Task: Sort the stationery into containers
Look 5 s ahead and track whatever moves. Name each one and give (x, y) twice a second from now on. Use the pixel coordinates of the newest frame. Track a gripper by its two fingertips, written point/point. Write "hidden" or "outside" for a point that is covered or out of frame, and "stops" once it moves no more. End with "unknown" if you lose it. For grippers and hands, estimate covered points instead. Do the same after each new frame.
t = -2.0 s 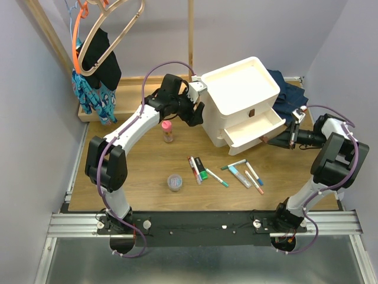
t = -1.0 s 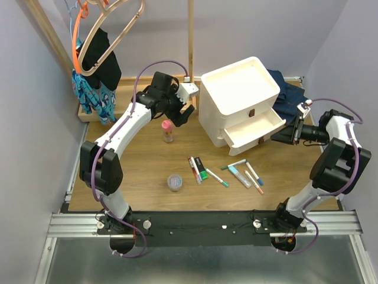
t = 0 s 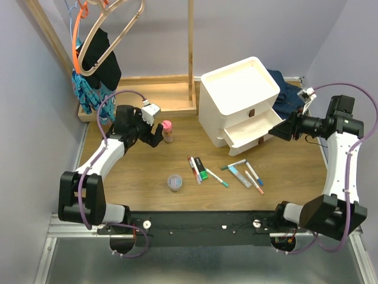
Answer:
pink-capped clear tube: (168, 131) (168, 131) (167, 132) (167, 132) (193, 132) hidden hidden hidden hidden (249, 130) (255, 125)
robot's left gripper: (150, 127)/(163, 137) (159, 121)/(170, 132) (167, 121)/(173, 131) (170, 120)/(172, 127) (194, 131)/(191, 141) (239, 133)/(236, 143) (246, 134)/(244, 144) (251, 132)/(250, 142) (251, 129)/(250, 139) (252, 128)/(252, 139) (263, 112)/(264, 129)
robot's right gripper: (269, 131)/(273, 128) (278, 112)/(284, 110) (280, 111)/(287, 109) (280, 109)/(287, 108) (290, 110)/(295, 111) (286, 119)/(290, 120) (269, 132)/(272, 133) (267, 138)/(270, 139) stops

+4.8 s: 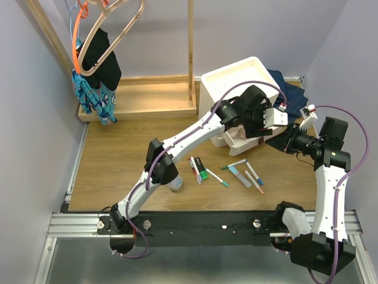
pink-capped clear tube: (253, 128) (257, 121) (255, 123) (254, 125) (253, 126) (253, 127) (253, 127) (253, 127) (253, 127) hidden hidden
robot's left gripper: (260, 119)/(261, 135) (260, 99)/(263, 120) (199, 148)/(196, 171) (185, 165)/(183, 185) (182, 169)/(182, 187) (176, 170)/(177, 188) (172, 174)/(173, 187) (200, 145)/(200, 159) (228, 133)/(227, 147) (239, 133)/(238, 147) (241, 127)/(242, 141)
robot's right gripper: (267, 141)/(269, 141) (268, 138)/(270, 139) (269, 137)/(272, 137) (269, 136)/(273, 136) (270, 134)/(274, 135) (270, 134)/(274, 135) (270, 135)/(274, 135) (271, 135)/(275, 135) (273, 134)/(277, 135) (273, 137)/(277, 138) (272, 138)/(276, 139)

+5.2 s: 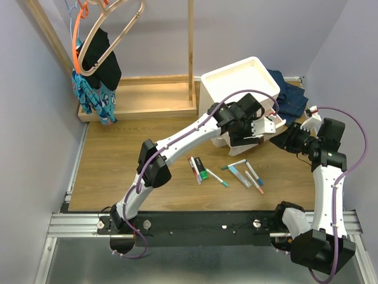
pink-capped clear tube: hidden hidden (253, 127) (253, 127) (253, 127) (253, 127) (247, 120) hidden hidden hidden hidden
round paper clip jar: hidden hidden (238, 135) (238, 135) (238, 135) (238, 135) (232, 127) hidden hidden hidden hidden
white drawer with brown tab: (253, 129) (253, 129) (253, 129) (253, 129) (253, 129) (253, 129) (245, 121) (242, 116) (239, 113) stops
robot's left gripper: (239, 127)/(240, 143) (240, 123)/(242, 143) (201, 81)/(214, 105) (209, 82)/(209, 82) (221, 74)/(221, 74) (225, 82)/(225, 82) (232, 92)/(232, 92) (235, 96)/(235, 96) (235, 96)/(235, 96) (231, 84)/(235, 95) (225, 87)/(230, 98)
robot's right gripper: (271, 139)/(275, 140) (270, 140)/(274, 141) (269, 143)/(272, 144) (265, 151)/(265, 151) (268, 142)/(268, 142) (266, 139)/(266, 139) (255, 129)/(255, 129) (251, 123)/(251, 123) (247, 118)/(247, 118) (243, 122)/(245, 124) (250, 111)/(251, 113)

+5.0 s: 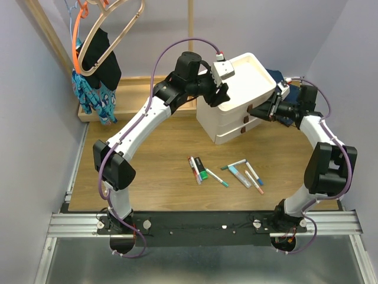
white drawer with brown tab: (242, 101) (242, 101) (242, 101) (242, 101) (242, 101) (245, 105) (250, 112) (253, 116) stops
robot's left gripper: (225, 87)/(230, 98) (225, 87)/(230, 98) (225, 87)/(230, 98) (225, 88)/(230, 99) (225, 88)/(230, 99) (225, 88)/(230, 99) (224, 88)/(229, 99) (227, 89)/(232, 101) (215, 85)/(225, 103) (187, 101)/(199, 122) (164, 118)/(179, 133)
robot's right gripper: (249, 112)/(249, 114) (250, 111)/(251, 114) (249, 112)/(250, 115) (250, 110)/(250, 112) (250, 112)/(250, 112) (253, 115)/(253, 115) (258, 128)/(258, 128) (264, 138)/(264, 138) (267, 134)/(274, 136) (275, 133)/(292, 130) (275, 169)/(290, 155)

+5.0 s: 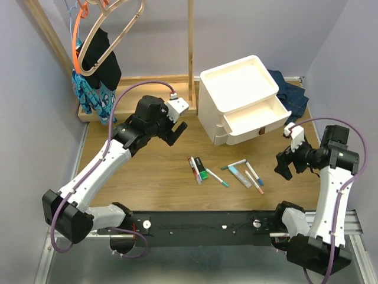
blue-capped white marker: (255, 173) (255, 173) (255, 173) (255, 173) (255, 173) (258, 168) (262, 152) (264, 130) (263, 114) (258, 115) (255, 119)
robot's left gripper: (164, 118)/(179, 132) (147, 122)/(165, 131) (158, 118)/(174, 128) (159, 116)/(175, 125) (159, 116)/(175, 125) (158, 115)/(174, 125) (157, 112)/(174, 122) (157, 110)/(174, 120) (156, 107)/(173, 117) stops
robot's right gripper: (276, 169)/(290, 155) (267, 181)/(275, 168) (263, 179)/(267, 170) (257, 179)/(260, 174) (255, 178)/(260, 172) (260, 176)/(260, 176) (267, 162)/(267, 162) (270, 124)/(270, 124) (270, 112)/(270, 112) (266, 120)/(268, 109) (267, 120)/(276, 110)

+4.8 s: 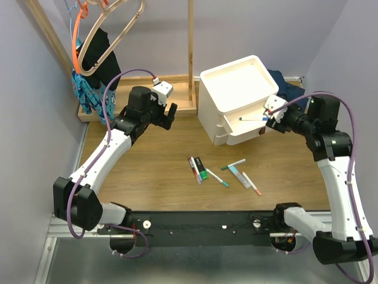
robot's left gripper: (156, 108)/(173, 117) (157, 108)/(175, 117) (154, 107)/(171, 115) (151, 106)/(169, 114) (149, 107)/(167, 115) (147, 110)/(165, 117) (197, 146)/(197, 167) (233, 162)/(222, 176) (249, 189)/(239, 196) (247, 182)/(238, 189) (247, 178)/(240, 184)
robot's right gripper: (268, 118)/(275, 106) (258, 139)/(265, 133) (251, 167)/(257, 159) (240, 168)/(244, 160) (240, 168)/(244, 160) (244, 180)/(247, 172) (254, 176)/(258, 167) (280, 155)/(291, 147) (309, 139)/(331, 136) (315, 141)/(338, 141) (310, 142)/(332, 142)

